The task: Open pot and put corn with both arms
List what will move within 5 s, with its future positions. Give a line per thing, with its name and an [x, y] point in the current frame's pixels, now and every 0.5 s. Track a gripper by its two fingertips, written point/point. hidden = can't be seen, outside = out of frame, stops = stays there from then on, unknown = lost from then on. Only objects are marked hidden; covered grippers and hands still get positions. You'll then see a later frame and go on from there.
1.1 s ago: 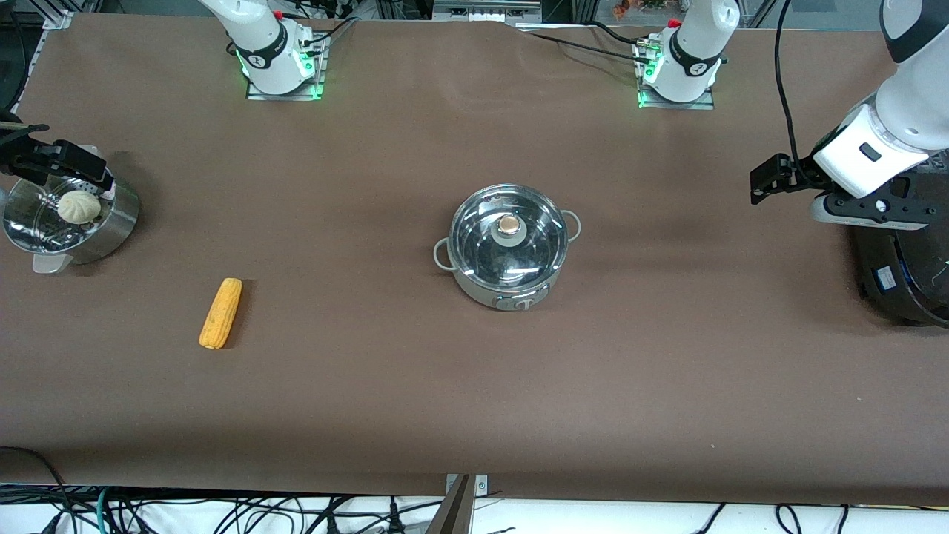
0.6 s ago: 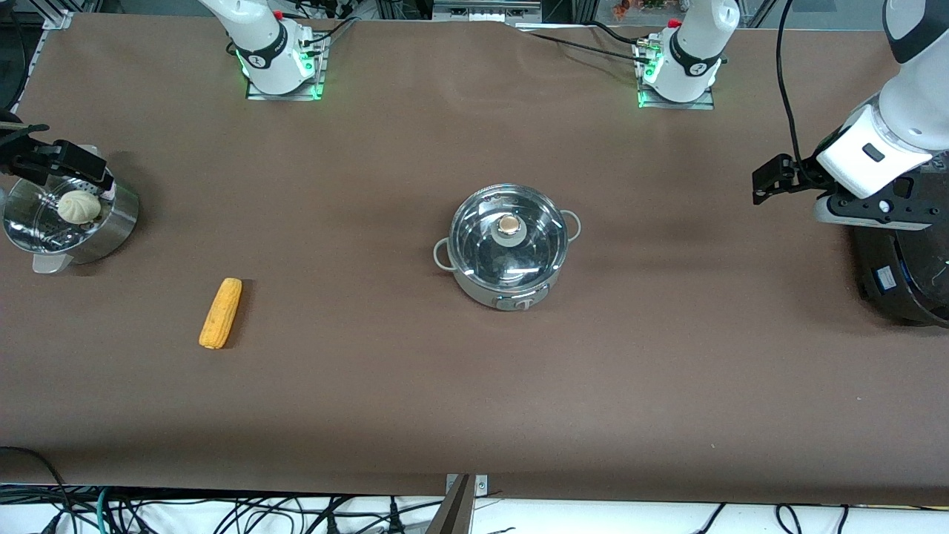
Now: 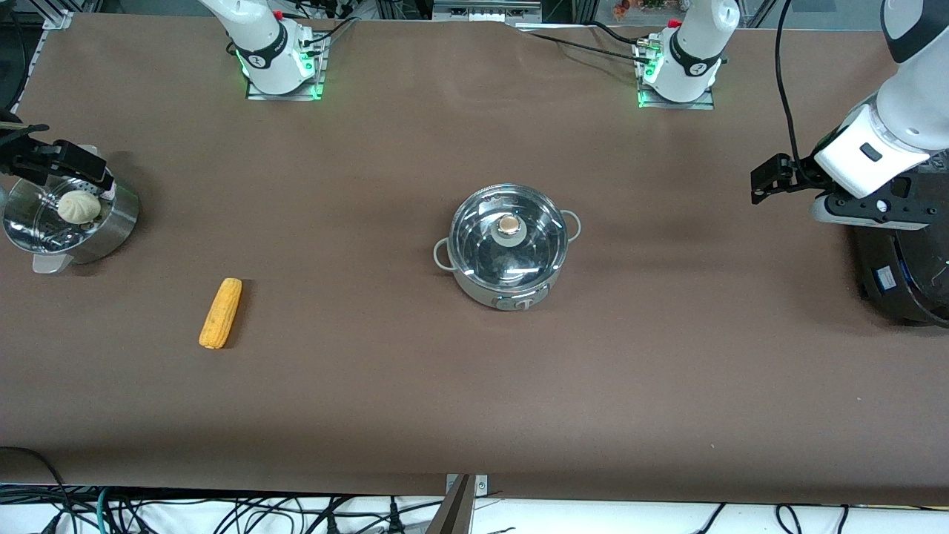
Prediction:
yellow corn cob: [221, 313] [221, 313] [221, 313] [221, 313] [221, 313] [221, 313] [223, 313] [230, 308] [262, 274] [423, 226] [508, 242]
glass pot lid with knob: [509, 236] [509, 236] [509, 236] [509, 236] [509, 236] [509, 236] [509, 236] [530, 237] [630, 241] [705, 282] [683, 291]
robot's left gripper: [755, 198]/[815, 204] [754, 197]/[814, 203] [739, 199]/[797, 206] [609, 200]/[664, 210] [489, 224]/[535, 234] [484, 221]/[527, 232] [495, 225]/[523, 233] [504, 222]/[527, 228] [628, 225]/[657, 230] [706, 282]/[729, 289] [695, 272]/[731, 286]
robot's right gripper: [47, 180]/[108, 185] [47, 180]/[107, 185] [47, 180]/[107, 185] [49, 183]/[108, 188] [117, 254]/[166, 258] [185, 307]/[226, 311] [202, 319]/[240, 323] [220, 326]/[240, 327] [249, 293]/[265, 293] [432, 244]/[448, 244] [504, 245]/[518, 245]

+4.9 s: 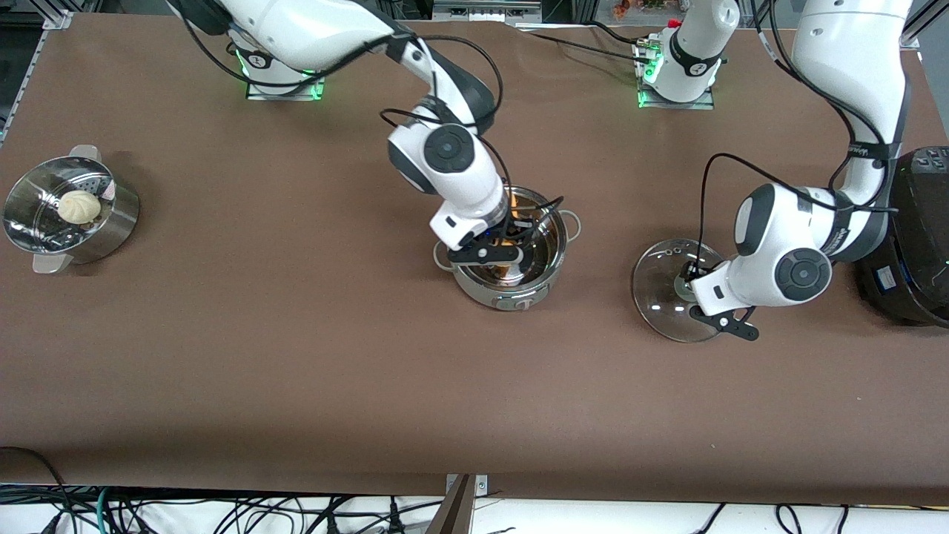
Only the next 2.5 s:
robot's left gripper: [690, 277]/[720, 288] [737, 228]/[795, 243] [758, 217]/[820, 222] [776, 210]/[839, 212] stops
robot's right gripper: [500, 246]/[514, 245] [492, 247]/[518, 246] [402, 232]/[452, 230] [128, 275]/[181, 279] [108, 265]/[165, 275] [82, 192]/[138, 206]

